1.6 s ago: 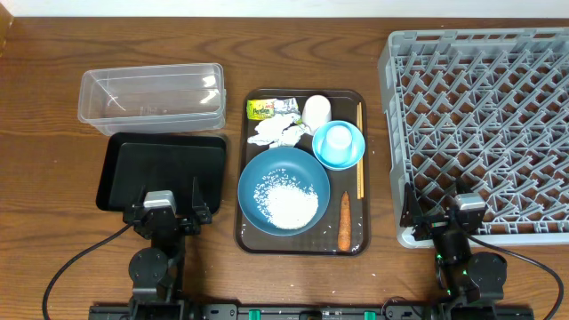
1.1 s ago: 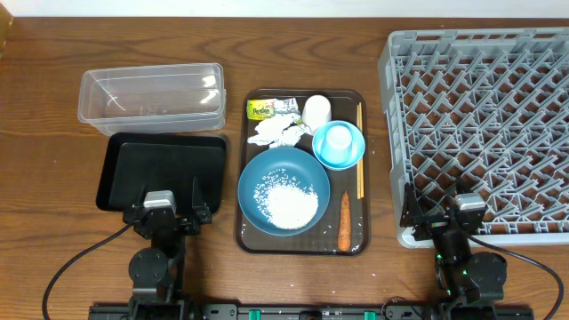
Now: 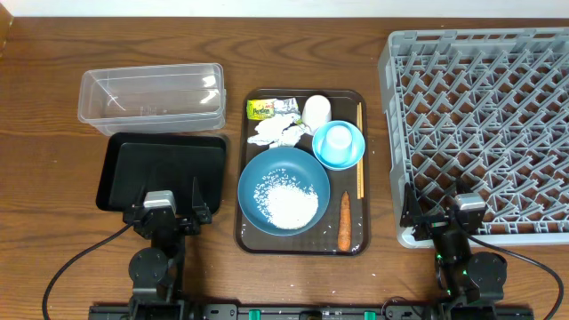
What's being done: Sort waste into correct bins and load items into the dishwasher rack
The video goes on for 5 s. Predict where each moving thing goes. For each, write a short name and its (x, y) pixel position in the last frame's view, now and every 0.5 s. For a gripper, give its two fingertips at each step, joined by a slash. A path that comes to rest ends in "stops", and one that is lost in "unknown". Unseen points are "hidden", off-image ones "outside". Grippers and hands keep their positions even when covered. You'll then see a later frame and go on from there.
left gripper: (143, 185)/(196, 178) (143, 185)/(196, 178) (143, 185)/(196, 178) (143, 185)/(196, 178) (143, 185)/(196, 178) (143, 185)/(196, 178) (187, 185)/(228, 194) (222, 187)/(253, 205) (255, 178)/(260, 182) (269, 184)/(274, 192) (293, 187)/(302, 199)

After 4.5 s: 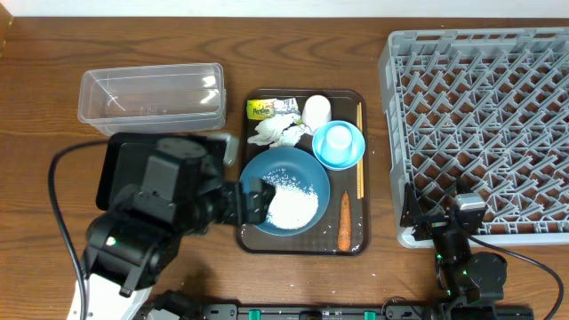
large blue plate: (284, 191) (284, 191) (284, 191) (284, 191) (284, 191) (276, 191) (264, 184) (238, 162) (209, 143) (197, 139) (187, 137)
white rice: (290, 204) (290, 204) (290, 204) (290, 204) (290, 204) (282, 203) (271, 197) (243, 181) (210, 169) (196, 164) (180, 171)
left gripper: (269, 184)/(274, 192) (293, 187)/(302, 199) (317, 190)/(330, 207) (321, 197)/(335, 213) (320, 205)/(333, 220) (316, 207)/(325, 216) (306, 202)/(313, 208) (279, 174)/(285, 181) (242, 135)/(247, 142) (220, 115)/(224, 120) (195, 110)/(199, 115)

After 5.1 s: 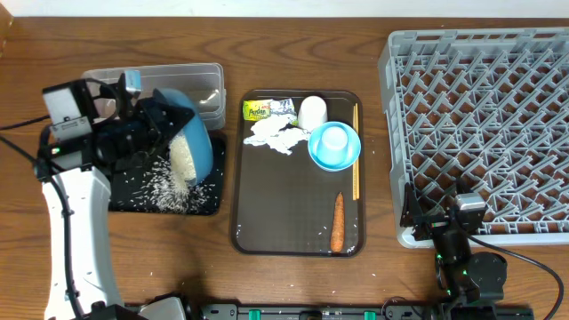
large blue plate: (185, 137) (179, 143) (171, 146) (167, 141) (165, 135) (183, 144) (234, 185) (260, 192) (269, 196) stops
white rice: (177, 172) (177, 184) stops
left gripper: (189, 109)/(194, 114) (176, 115)/(180, 119) (164, 116)/(167, 121) (159, 111)/(162, 115) (156, 107)/(160, 111) (181, 121)/(185, 125) (263, 177)/(268, 182) (299, 197)/(305, 202) (310, 202)/(319, 207) (313, 204)/(326, 210) (326, 221)/(344, 229)

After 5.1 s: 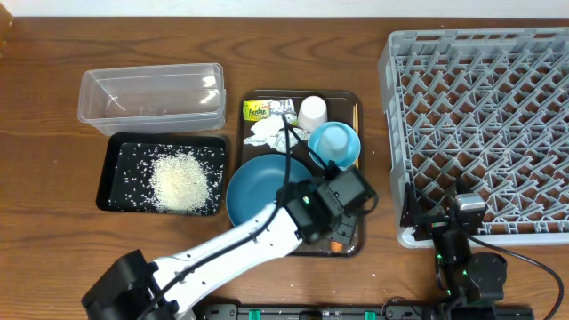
orange carrot: (338, 223) (338, 223) (338, 223) (337, 216) (337, 208) (336, 201) (226, 167) (171, 162) (169, 172) (173, 176) hidden
left gripper: (329, 226)/(349, 234) (329, 223)/(352, 228) (330, 225)/(351, 228) (330, 218)/(349, 221) (329, 211)/(346, 213) (329, 204)/(344, 205) (228, 165)/(227, 175) (176, 157)/(168, 169) (171, 160)/(159, 177) (187, 148)/(174, 168) (236, 137)/(233, 162)

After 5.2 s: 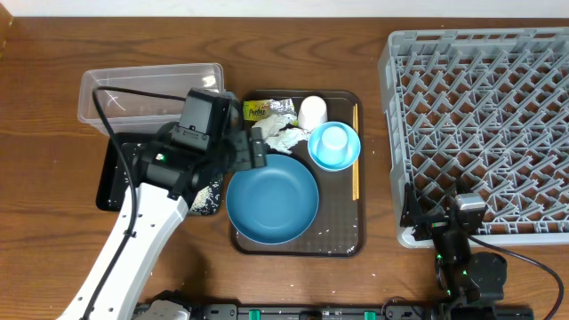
light blue cup: (333, 140) (333, 140) (333, 140) (333, 140) hidden hidden hidden hidden hidden (411, 60) (561, 96)
left gripper: (260, 133)/(263, 163) (181, 150)/(172, 175) (152, 158)/(134, 184) stops
right gripper: (408, 184)/(460, 179) (408, 184)/(460, 179) (390, 203)/(418, 188) (382, 198)/(397, 182) (353, 172)/(370, 152) (310, 154)/(327, 125) (305, 156)/(329, 128) (317, 153)/(337, 129) (357, 125)/(370, 99) (418, 80)/(420, 48) outside

